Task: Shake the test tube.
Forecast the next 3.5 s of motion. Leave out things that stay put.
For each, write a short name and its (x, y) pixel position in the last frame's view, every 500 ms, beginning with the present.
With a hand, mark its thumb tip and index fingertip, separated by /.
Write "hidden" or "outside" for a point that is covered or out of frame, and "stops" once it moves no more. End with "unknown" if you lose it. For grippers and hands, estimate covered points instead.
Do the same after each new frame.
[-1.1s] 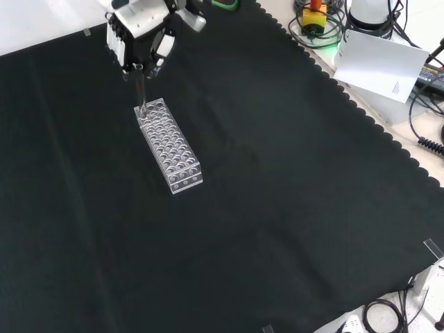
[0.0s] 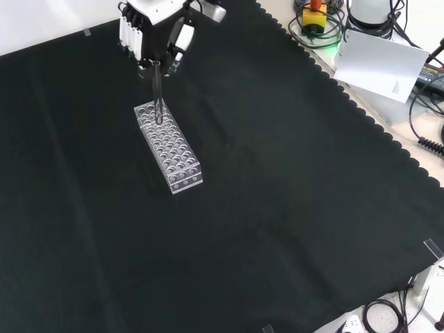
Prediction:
clear test tube: (157, 92) (149, 76) (140, 60) (126, 31) (134, 59) (134, 68) (135, 76) (135, 81)
five-fingered robot hand: (166, 75)/(155, 70) (158, 60)/(146, 55) (149, 44)/(137, 40) (135, 17)/(123, 13) (142, 43)/(130, 39) (143, 52)/(131, 47) (144, 60)/(131, 56) (144, 65)/(132, 61)

